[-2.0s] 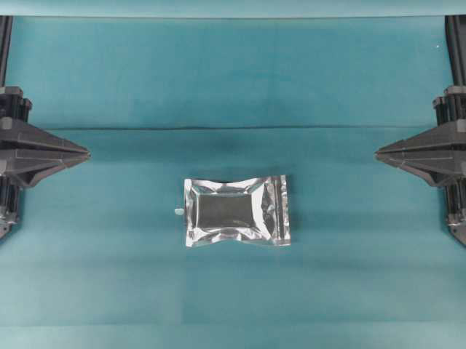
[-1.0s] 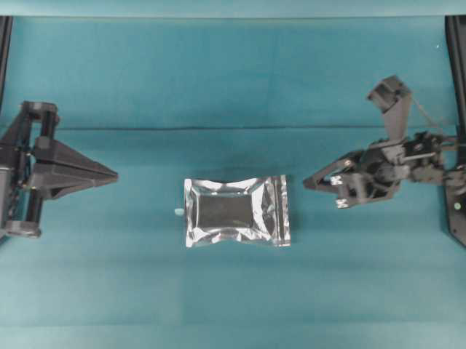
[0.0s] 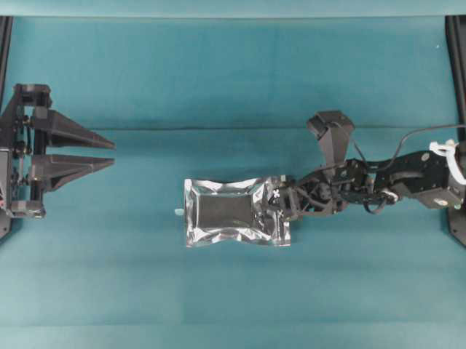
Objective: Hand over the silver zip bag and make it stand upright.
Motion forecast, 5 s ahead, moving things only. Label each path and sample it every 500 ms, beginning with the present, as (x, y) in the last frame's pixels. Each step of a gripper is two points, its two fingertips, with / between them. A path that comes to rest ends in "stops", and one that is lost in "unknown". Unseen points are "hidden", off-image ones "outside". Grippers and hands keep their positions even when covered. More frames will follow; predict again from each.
silver zip bag: (237, 211) (235, 213) (232, 216) (232, 219) (245, 193) (251, 188) (246, 193) (239, 192) (237, 191) stops
left gripper: (116, 146)/(115, 161) (114, 145)/(114, 160) (113, 144)/(113, 159) (112, 143)/(112, 159) (103, 143)/(103, 159) (100, 145)/(100, 160) (100, 145)/(100, 160) (100, 146)/(100, 161) (106, 148)/(106, 167) (132, 155)/(133, 185) (168, 160)/(173, 195)
right gripper: (260, 203)/(262, 210) (254, 204)/(256, 211) (248, 204)/(251, 211) (244, 202)/(246, 208) (251, 182)/(254, 187) (252, 177)/(253, 183) (247, 179)/(247, 185) (241, 179)/(241, 185) (240, 179)/(240, 185) (237, 179)/(237, 185) (235, 180)/(235, 186)

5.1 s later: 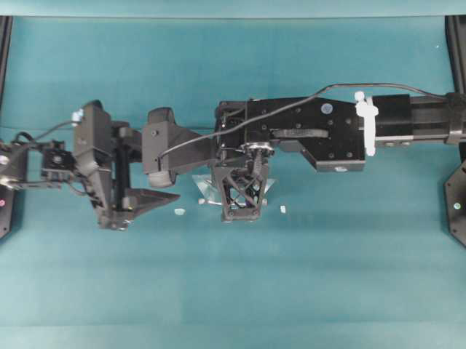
left gripper: (175, 161)/(181, 196) (199, 164)/(205, 201) (216, 167)/(224, 205) (229, 170)/(237, 208) (231, 174)/(239, 202) (228, 177)/(238, 198) stops
right gripper: (235, 180)/(235, 186) (234, 180)/(234, 186) (233, 180)/(233, 186) (233, 180)/(233, 186) (232, 180)/(232, 186) (232, 176)/(232, 187) (231, 165)/(231, 189) (231, 154)/(231, 191) (242, 146)/(241, 192) (268, 144)/(265, 193) (290, 149)/(287, 195)

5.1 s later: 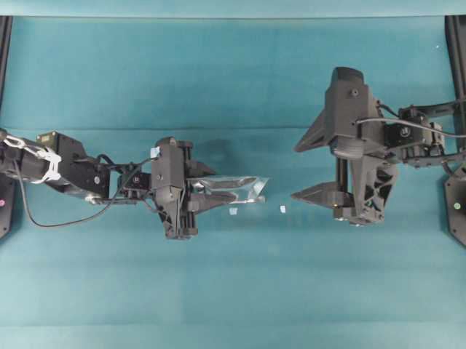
right gripper: (293, 150)/(291, 196) (297, 150)/(295, 196) (301, 150)/(299, 196) (304, 151)/(301, 197) (305, 153)/(301, 198) (305, 154)/(301, 199) stops

